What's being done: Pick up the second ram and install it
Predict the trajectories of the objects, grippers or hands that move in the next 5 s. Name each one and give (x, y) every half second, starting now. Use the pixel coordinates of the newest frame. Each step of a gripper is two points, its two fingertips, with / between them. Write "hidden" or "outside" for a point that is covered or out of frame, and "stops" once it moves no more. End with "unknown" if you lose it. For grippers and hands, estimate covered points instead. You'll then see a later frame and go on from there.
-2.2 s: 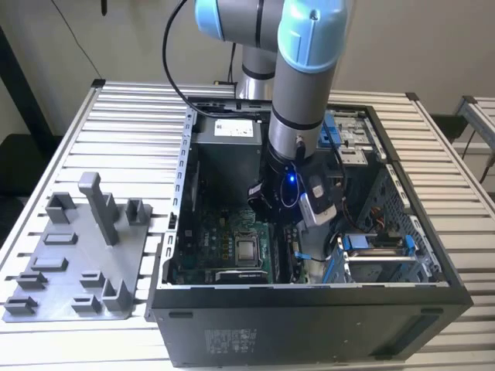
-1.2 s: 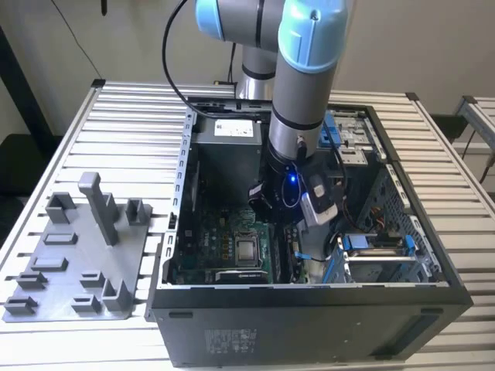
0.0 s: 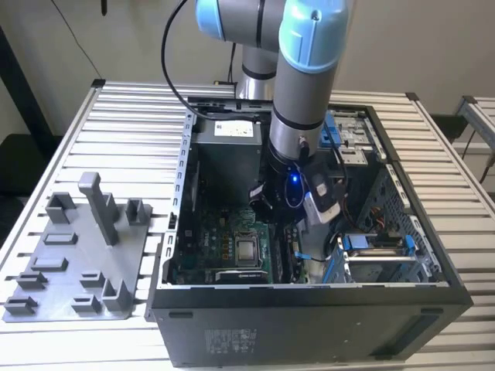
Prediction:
black robot gripper: (279, 239)/(285, 239) (279, 239)/(285, 239) (279, 240)/(285, 240) (279, 240)/(285, 240) (279, 240)/(285, 240) (279, 241)/(286, 241) (279, 241)/(286, 241) (278, 242)/(286, 242) (278, 237)/(287, 237) (277, 232)/(288, 232) (277, 227)/(288, 227)

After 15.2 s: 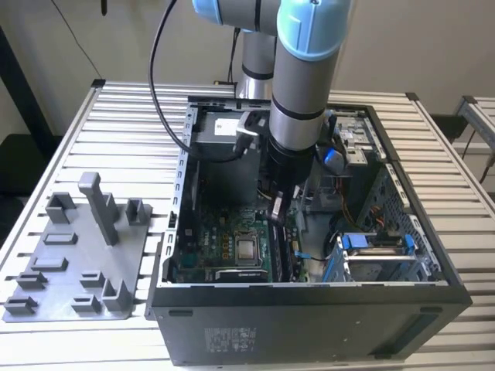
black robot gripper: (280, 232)/(282, 229) (280, 232)/(281, 229) (280, 232)/(281, 229) (280, 232)/(281, 229) (281, 233)/(281, 230) (282, 233)/(282, 230) (282, 234)/(282, 231) (283, 237)/(283, 234) (283, 240)/(283, 237) (283, 242)/(283, 239) (283, 245)/(283, 242)

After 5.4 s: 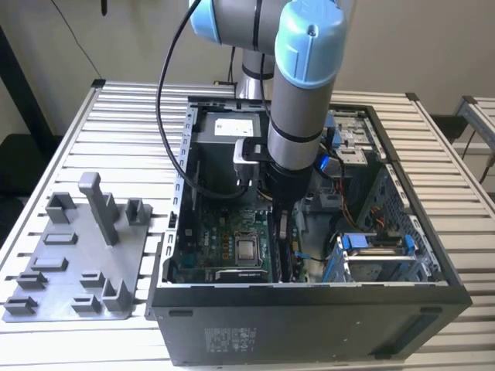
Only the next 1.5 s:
black robot gripper: (282, 247)/(282, 243) (283, 242)/(283, 239) (284, 237)/(284, 234) (285, 231)/(285, 228)

